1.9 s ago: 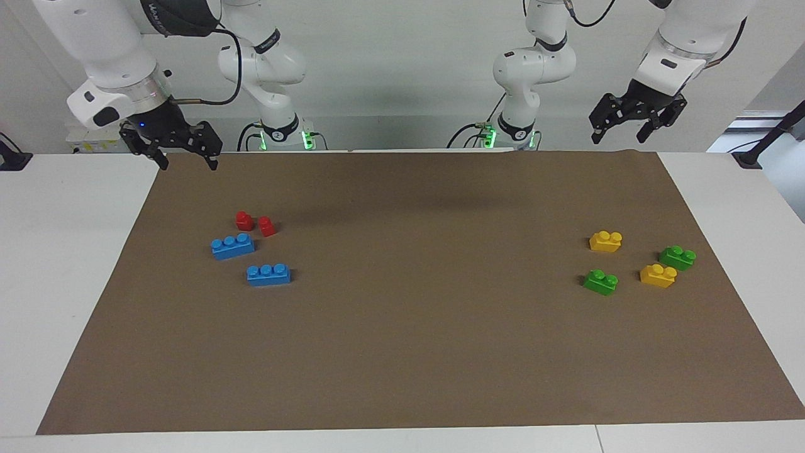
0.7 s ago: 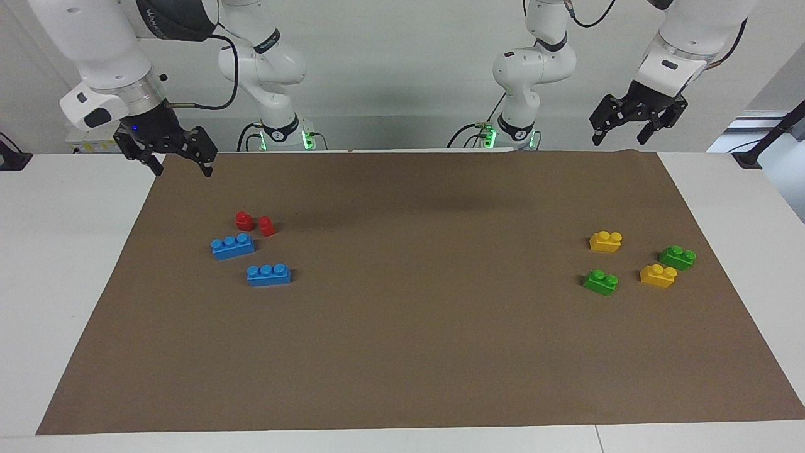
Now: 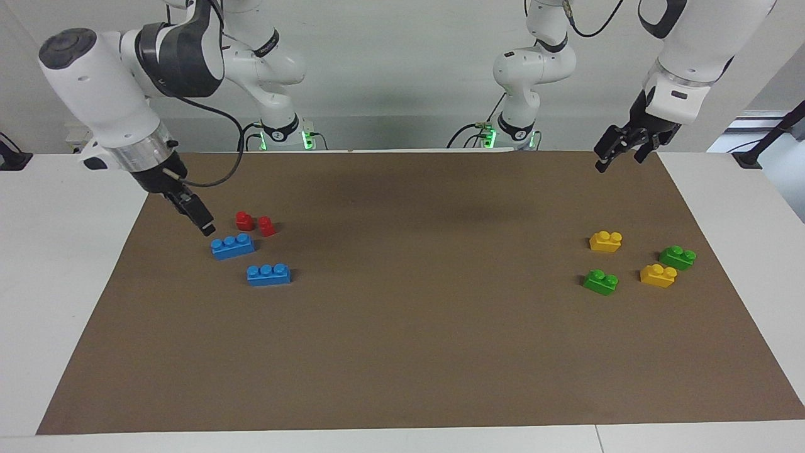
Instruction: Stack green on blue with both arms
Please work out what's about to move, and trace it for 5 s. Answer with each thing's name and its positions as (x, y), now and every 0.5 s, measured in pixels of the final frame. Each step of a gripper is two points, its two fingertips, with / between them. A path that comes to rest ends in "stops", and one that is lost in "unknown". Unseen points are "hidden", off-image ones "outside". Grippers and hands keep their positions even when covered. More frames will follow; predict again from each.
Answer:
long blue brick: (268, 274) (268, 274) (268, 274) (268, 274) (268, 274) (268, 274) (268, 274) (268, 276) (269, 277) (270, 278) (312, 271)
robot's left gripper: (603, 168)/(639, 159) (604, 204)/(627, 185) (610, 240)/(624, 217) (618, 269)/(629, 244) (625, 288)/(631, 260) (623, 301)/(624, 272) (610, 301)/(610, 272) (607, 299)/(607, 270) (610, 301)/(608, 271) (609, 299)/(609, 275) (607, 294)/(607, 283)
robot's right gripper: (186, 211)/(210, 232) (218, 243)/(224, 273) (236, 251)/(238, 282) (238, 249)/(235, 282) (244, 256)/(240, 289) (247, 260)/(242, 292) (250, 261)/(246, 292) (252, 262)/(249, 293) (255, 265)/(251, 293) (257, 276)/(256, 287) (259, 272)/(257, 284)

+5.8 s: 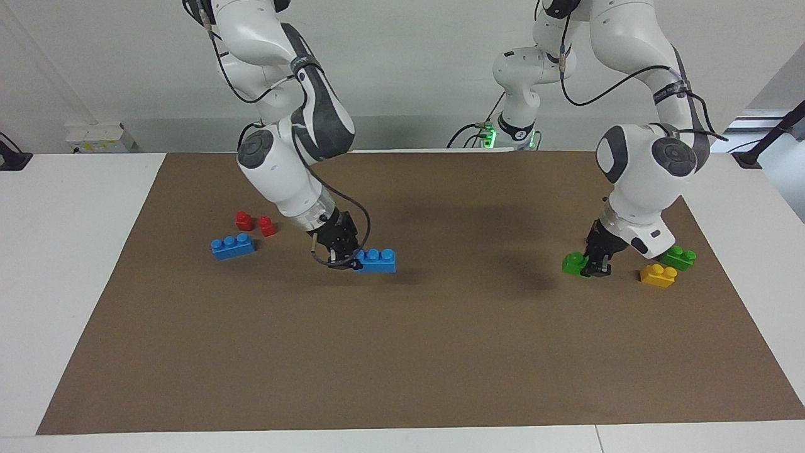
long blue brick: (375, 260) (426, 246) (426, 252) stops
green brick: (579, 264) (529, 243) (488, 238) (457, 237) (440, 240) (436, 244) stops
robot's left gripper: (588, 275)/(587, 264) (541, 252)/(539, 241) (496, 247)/(495, 236) (463, 246)/(462, 236) (446, 249)/(445, 239) (442, 251)/(441, 242) (441, 254)/(440, 245) (461, 265)/(458, 240) (517, 265)/(516, 237) (584, 267)/(595, 239) (618, 246)/(647, 226)
robot's right gripper: (361, 256)/(359, 268) (415, 241)/(415, 251) (415, 247)/(415, 257) (415, 249)/(415, 259) (416, 249)/(415, 259) (416, 250)/(416, 260) (416, 250)/(416, 260) (414, 250)/(413, 262) (390, 254)/(385, 283) (307, 246)/(316, 274) (237, 224)/(263, 242)

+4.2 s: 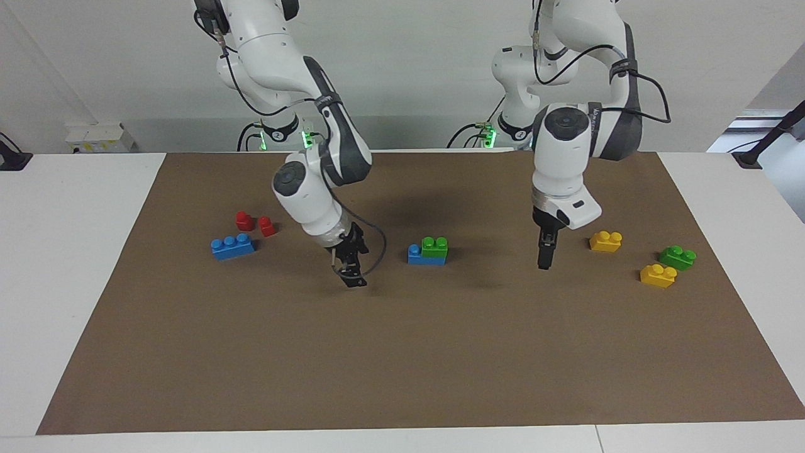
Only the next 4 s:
robot's left gripper: (547, 268)/(550, 239) (605, 262)/(625, 236) (621, 230)/(655, 213) (616, 184)/(656, 173) (610, 178)/(648, 167) (611, 183)/(648, 170) (605, 182)/(642, 171) (600, 180)/(640, 176) (599, 179)/(639, 177)
robot's right gripper: (364, 254)/(363, 284) (267, 236)/(285, 260) (213, 212)/(248, 223) (191, 187)/(235, 189) (175, 172)/(219, 173) (174, 172)/(218, 173) (168, 173)/(213, 173) (163, 178)/(210, 179) (163, 178)/(210, 179)

